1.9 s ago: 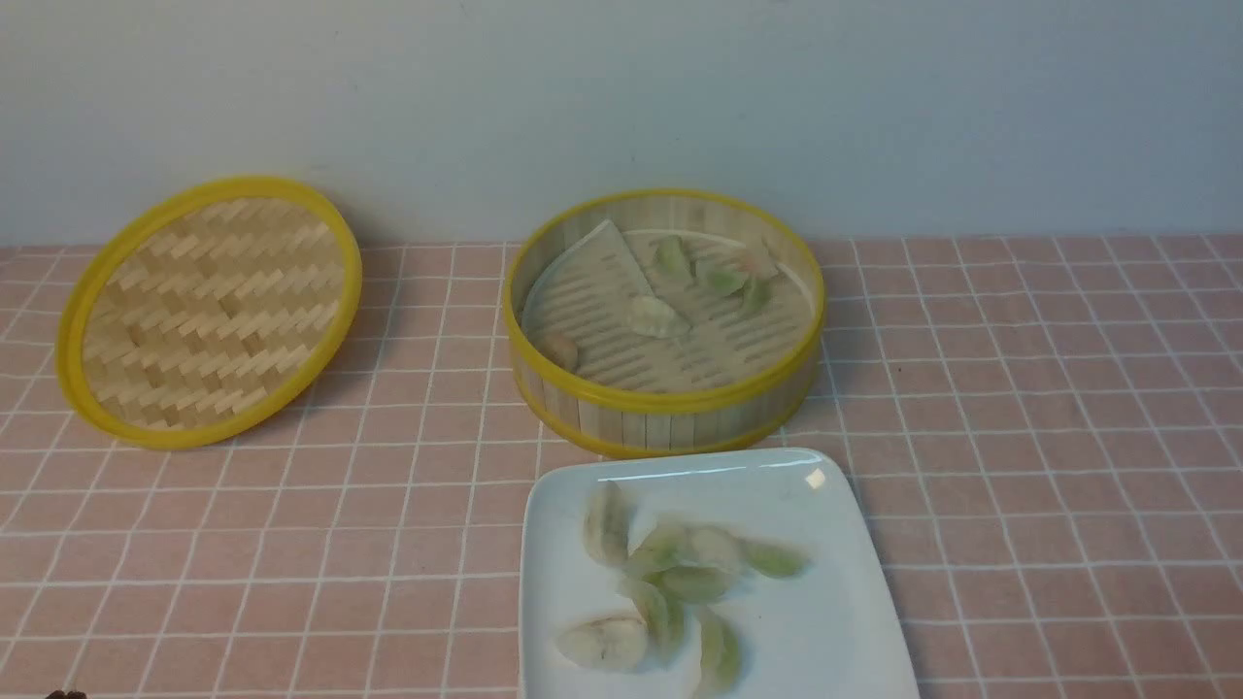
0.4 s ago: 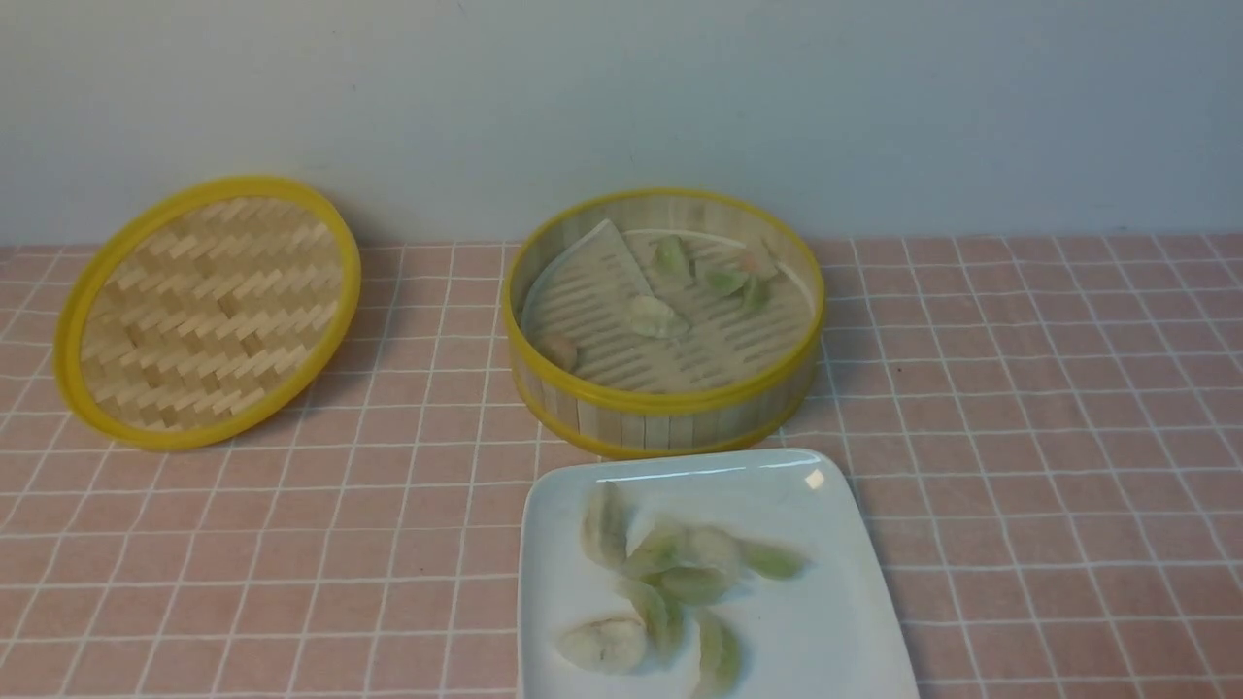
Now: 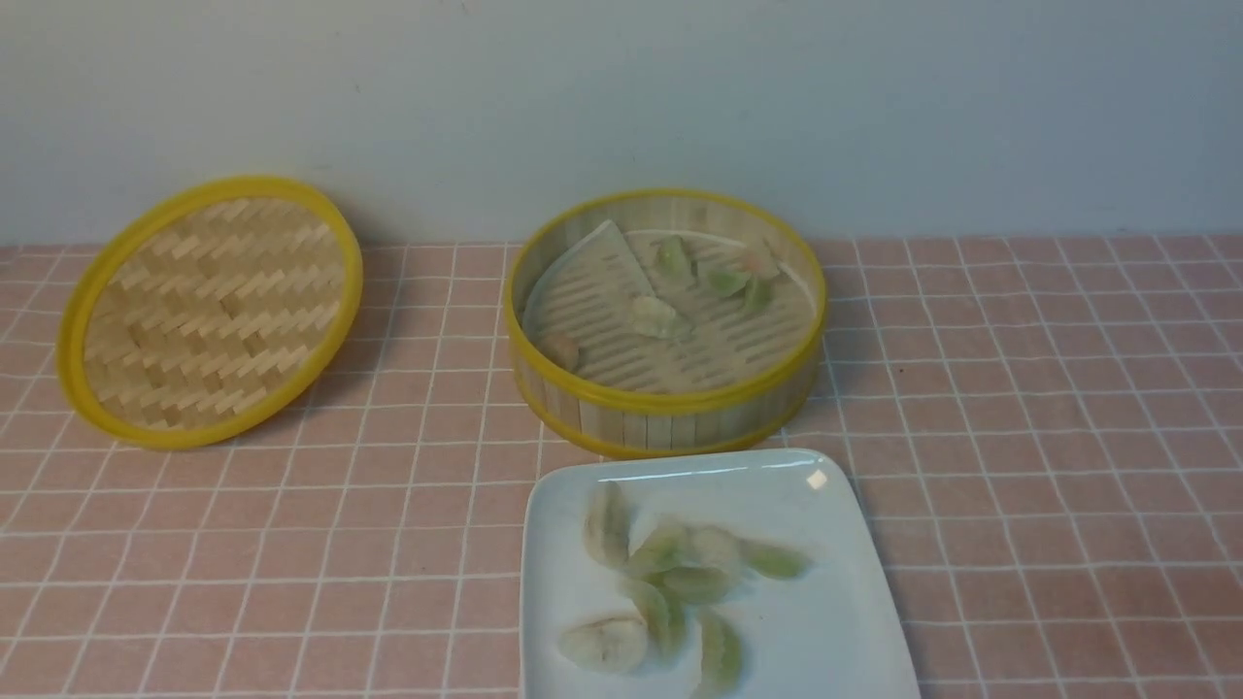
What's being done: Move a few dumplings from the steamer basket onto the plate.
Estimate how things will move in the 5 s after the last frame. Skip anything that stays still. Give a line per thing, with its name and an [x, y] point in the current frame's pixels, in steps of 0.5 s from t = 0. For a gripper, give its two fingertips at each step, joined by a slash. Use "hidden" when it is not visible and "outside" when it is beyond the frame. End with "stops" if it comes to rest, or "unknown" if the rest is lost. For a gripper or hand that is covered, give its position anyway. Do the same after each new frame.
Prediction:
pinkish dumpling: [559, 353] [559, 353] [559, 353] [550, 335] [541, 317] [532, 299] hidden [734, 491] stops
robot's left gripper: outside [424, 394]/[424, 394] [550, 288]/[560, 297] [557, 318]/[599, 351] [548, 343]/[578, 366] [525, 278]/[560, 298] [571, 278]/[616, 293] [724, 471]/[763, 495] [704, 444]/[756, 479] [538, 264]/[538, 264] [316, 352]/[316, 352]
robot's right gripper: outside outside outside [1189, 543]/[1189, 543] [1168, 544]/[1168, 544] [1147, 545]/[1147, 545] [1146, 544]/[1146, 544] [1145, 539]/[1145, 539] [1085, 445]/[1085, 445] [908, 235]/[908, 235] [663, 283]/[698, 266]

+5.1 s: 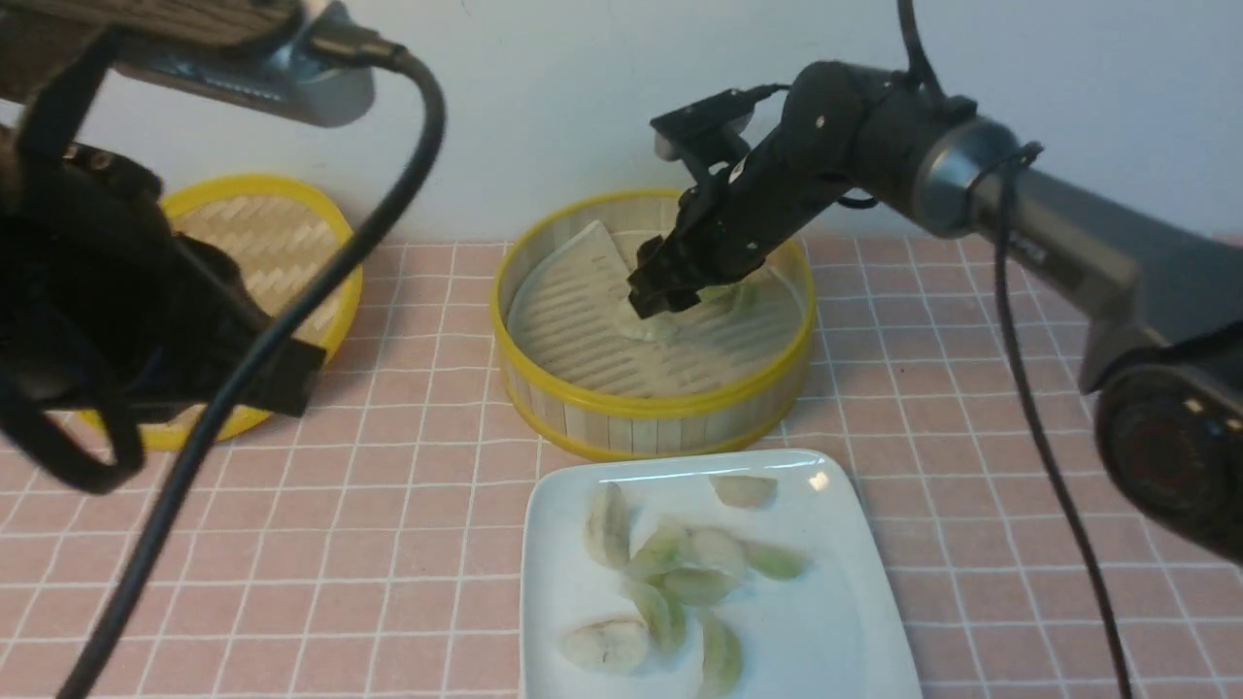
pale white dumpling: [645, 320] [649, 326] [649, 343] [650, 360] [651, 377] [649, 373] [679, 411] [731, 483] [775, 615] [775, 631] [775, 631]
robot's left gripper: [270, 357]/[270, 357] [159, 381]/[159, 381] [176, 345]/[176, 345] [164, 340]/[164, 340] [154, 334]/[154, 334] [152, 336]/[152, 336] [143, 351]/[143, 351] [132, 355]/[132, 355] [137, 343]/[137, 343] [136, 341]/[136, 341] [173, 400]/[173, 400]
robot's right gripper: [639, 304]/[679, 283] [636, 336]/[656, 324] [646, 277]/[668, 265] [639, 312]/[663, 305] [628, 361]/[664, 352] [645, 368]/[685, 350] [645, 386]/[666, 377] [699, 375]/[726, 366] [772, 635]/[806, 618] [757, 527]/[824, 502] outside

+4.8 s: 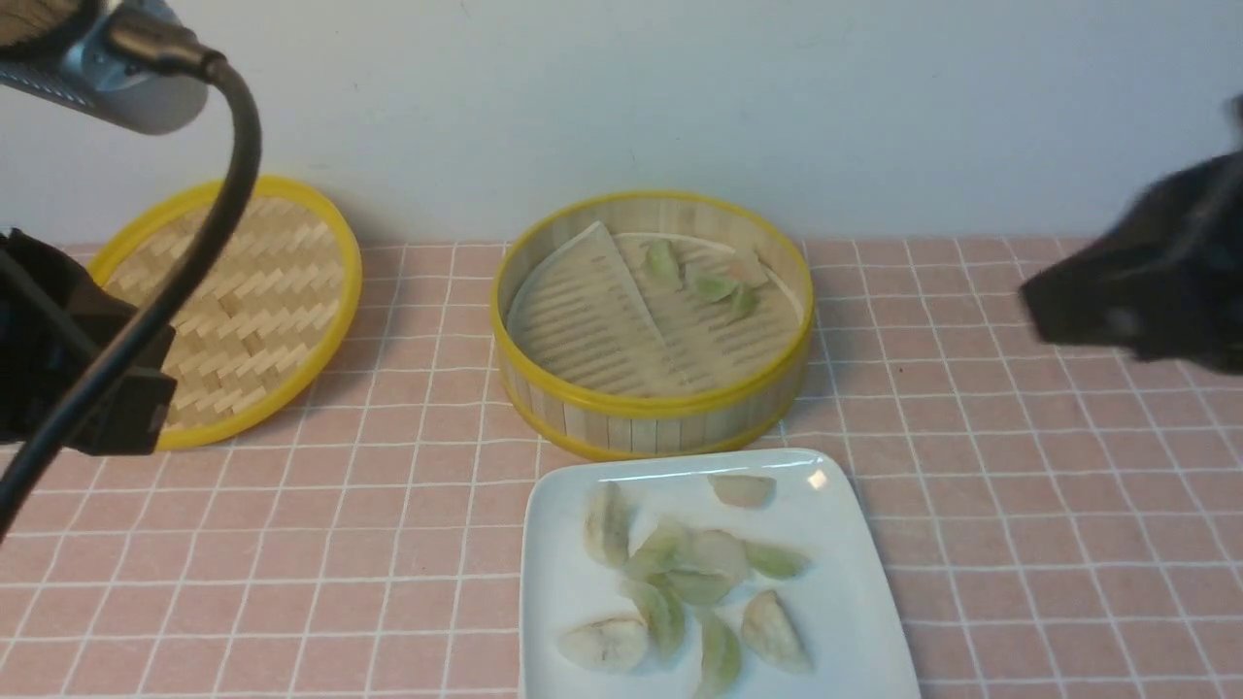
robot's left gripper: [145, 350]/[145, 350] [255, 461]/[255, 461] [196, 503]/[196, 503] outside [39, 570]/[39, 570] outside stops
robot's right gripper: [1044, 313]/[1049, 311] outside outside outside outside outside outside outside outside outside outside

